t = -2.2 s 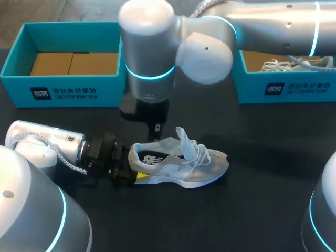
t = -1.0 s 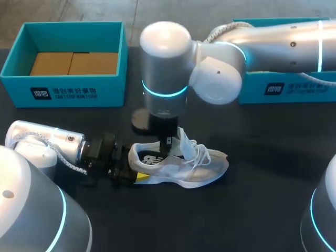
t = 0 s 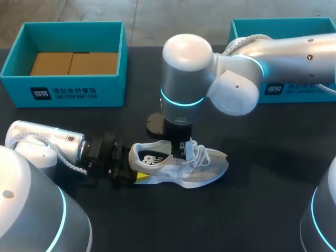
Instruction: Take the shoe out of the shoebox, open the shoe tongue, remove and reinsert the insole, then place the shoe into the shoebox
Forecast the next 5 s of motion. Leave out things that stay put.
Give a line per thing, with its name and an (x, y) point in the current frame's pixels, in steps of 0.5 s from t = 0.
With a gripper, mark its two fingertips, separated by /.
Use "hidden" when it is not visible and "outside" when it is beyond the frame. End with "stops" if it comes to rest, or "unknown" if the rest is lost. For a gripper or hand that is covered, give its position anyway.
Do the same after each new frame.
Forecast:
robot's right gripper: (176, 155)/(176, 155) (178, 160)/(179, 155) (178, 162)/(179, 154) (177, 165)/(178, 158) (177, 167)/(177, 162) (173, 167)/(173, 166) (174, 164)/(174, 163) (178, 161)/(178, 160) (181, 160)/(181, 160) (181, 157)/(181, 156) (179, 155)/(179, 154)

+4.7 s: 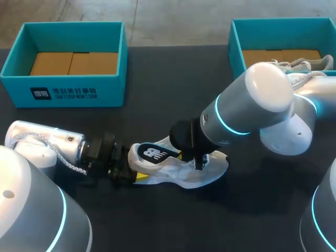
robot's right gripper: (181, 157)/(181, 156) (179, 157)/(178, 151) (176, 154)/(176, 147) (173, 147)/(173, 140) (168, 137)/(168, 137) (165, 135)/(165, 135) (167, 139)/(165, 130) (161, 143)/(159, 135) (159, 146)/(156, 138) (161, 143)/(158, 137) (156, 142)/(153, 136)

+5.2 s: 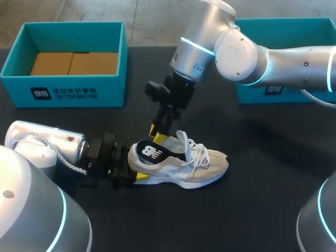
robot's right gripper: (156, 143)/(153, 137) (155, 145)/(152, 141) (155, 148)/(152, 144) (154, 149)/(151, 145) (153, 148)/(150, 144) (152, 151)/(149, 147) (151, 152)/(149, 148) (155, 153)/(152, 150) (157, 154)/(155, 152) (152, 155)/(150, 152) (151, 153)/(150, 151)

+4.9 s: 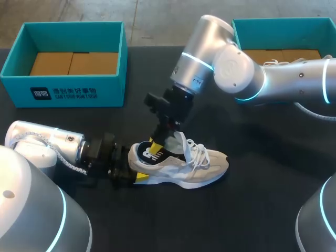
black insole with white logo: (177, 161) (175, 158) (173, 155) (171, 152) (165, 142) (160, 131) (157, 117) (159, 111) (158, 91) (158, 71) (169, 66)
robot's right gripper: (152, 153)/(150, 152) (149, 152)/(148, 151) (148, 148)/(148, 148) (147, 137)/(147, 137) (145, 120)/(145, 120) (144, 106)/(144, 105) (143, 83)/(142, 82) (146, 85)/(146, 84) (142, 51)/(142, 50) (144, 43)/(144, 43) (163, 39)/(163, 38)

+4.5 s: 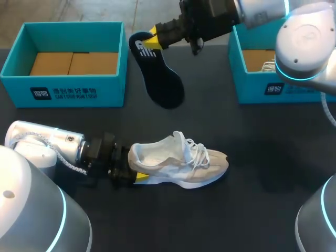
black insole with white logo: (158, 71) (169, 66) (181, 62) (199, 73) (219, 88) (226, 91) (236, 98) (239, 106) (235, 103) stops
robot's right gripper: (144, 43)/(144, 43) (163, 39)/(163, 38) (168, 28)/(167, 28) (196, 40)/(196, 40) (214, 49)/(214, 49) (220, 44)/(220, 44) (235, 54)/(235, 53) (241, 63)/(241, 62) (239, 57)/(239, 56) (241, 58)/(241, 58) (241, 59)/(241, 58)

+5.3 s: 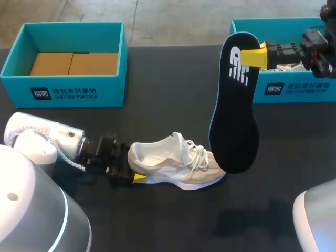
robot's left gripper: (149, 155)/(146, 177) (146, 153)/(143, 175) (149, 152)/(144, 173) (149, 151)/(143, 172) (146, 147)/(141, 169) (141, 144)/(135, 167) (137, 143)/(130, 165) (132, 144)/(124, 166) (131, 142)/(121, 164) (135, 138)/(125, 160) (146, 124)/(136, 147)

